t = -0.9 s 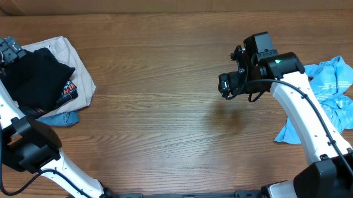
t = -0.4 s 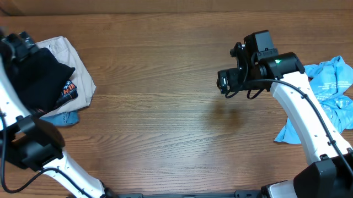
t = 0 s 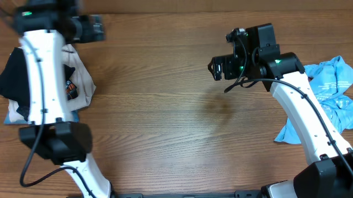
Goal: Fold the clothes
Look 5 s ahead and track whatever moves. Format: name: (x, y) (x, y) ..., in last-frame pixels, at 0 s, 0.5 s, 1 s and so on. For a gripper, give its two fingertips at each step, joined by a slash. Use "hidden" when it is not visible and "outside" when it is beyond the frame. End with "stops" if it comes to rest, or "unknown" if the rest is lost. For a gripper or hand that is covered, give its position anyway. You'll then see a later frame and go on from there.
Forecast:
robot's left gripper: (78, 39)/(107, 33) (101, 69)/(131, 67) (115, 108)/(143, 107) (104, 129)/(137, 133) (72, 128)/(110, 127) (71, 142)/(109, 141) stops
robot's right gripper: (209, 68)/(233, 63) (215, 78)/(241, 76) (222, 109)/(249, 111) (232, 119)/(261, 115) (247, 128)/(278, 126) (247, 127)/(278, 126) (249, 129)/(280, 128) (264, 115)/(292, 118) (252, 111)/(281, 109) (250, 112)/(278, 111) (250, 112)/(278, 111)

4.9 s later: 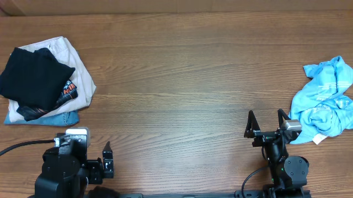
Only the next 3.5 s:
robot's left gripper: (71, 144)/(109, 143) (64, 143)/(101, 137) (95, 114)/(126, 117) (101, 114)/(131, 119) stops

